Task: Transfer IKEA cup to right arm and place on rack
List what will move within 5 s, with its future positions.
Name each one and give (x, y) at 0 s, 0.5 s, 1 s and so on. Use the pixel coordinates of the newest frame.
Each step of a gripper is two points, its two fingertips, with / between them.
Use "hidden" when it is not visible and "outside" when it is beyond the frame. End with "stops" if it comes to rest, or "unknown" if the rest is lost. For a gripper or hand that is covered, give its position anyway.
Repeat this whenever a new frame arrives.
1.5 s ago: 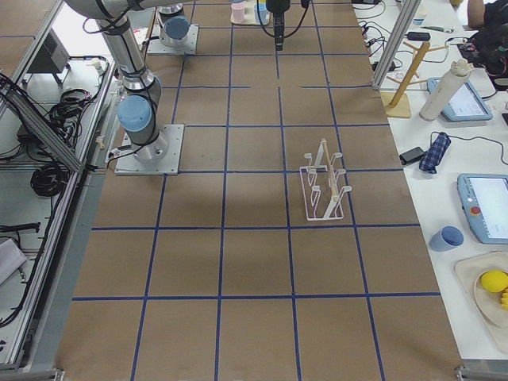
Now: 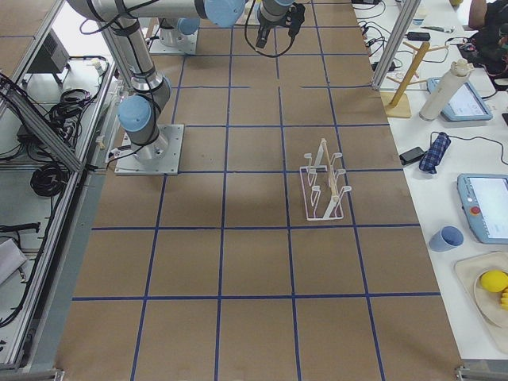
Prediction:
robot's left gripper: outside outside outside outside outside/(260, 1) outside/(261, 0) outside outside outside outside outside
robot's right gripper: (266, 19)/(260, 44) outside/(265, 19) outside/(272, 2) outside/(268, 4) outside/(267, 5) outside/(266, 0) outside outside outside outside outside

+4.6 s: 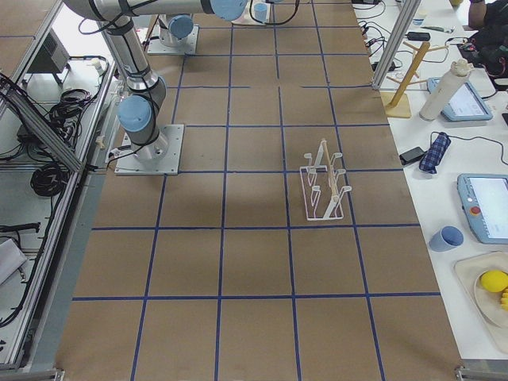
robot's right gripper: outside outside outside/(261, 1) outside/(267, 9) outside/(267, 5) outside outside/(279, 1) outside outside outside outside

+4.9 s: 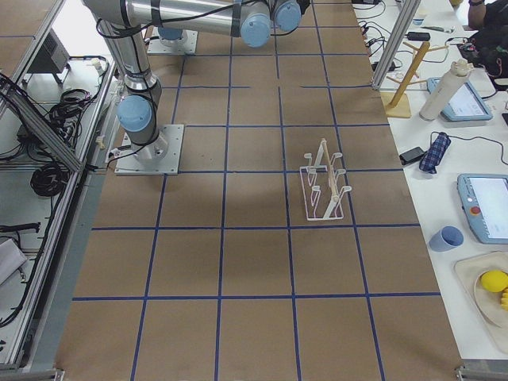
yellow cup: hidden hidden hidden hidden hidden hidden hidden (301, 119) (311, 139) (308, 147) (306, 153)
robot's left gripper: outside outside outside outside outside outside (286, 2)/outside (276, 2)/outside outside outside outside
robot's right gripper: outside outside outside outside (286, 6)/(281, 24) (279, 42)/(276, 58) (285, 82)/(285, 95) (306, 109)/(305, 119) (312, 129)/(311, 140) (310, 135)/(309, 147) (310, 137)/(309, 149)

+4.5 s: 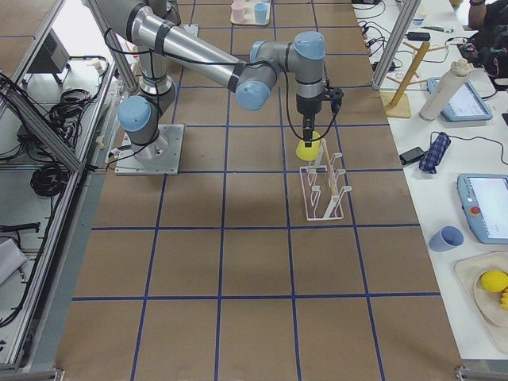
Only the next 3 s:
yellow cup: (308, 147) (306, 153) (305, 158) (304, 162) stops
robot's right gripper: (310, 135)/(309, 147) (310, 137)/(309, 149) (312, 135)/(311, 150) (311, 120)/(309, 137) (292, 85)/(291, 101) (276, 61)/(276, 77) (269, 47)/(270, 63)

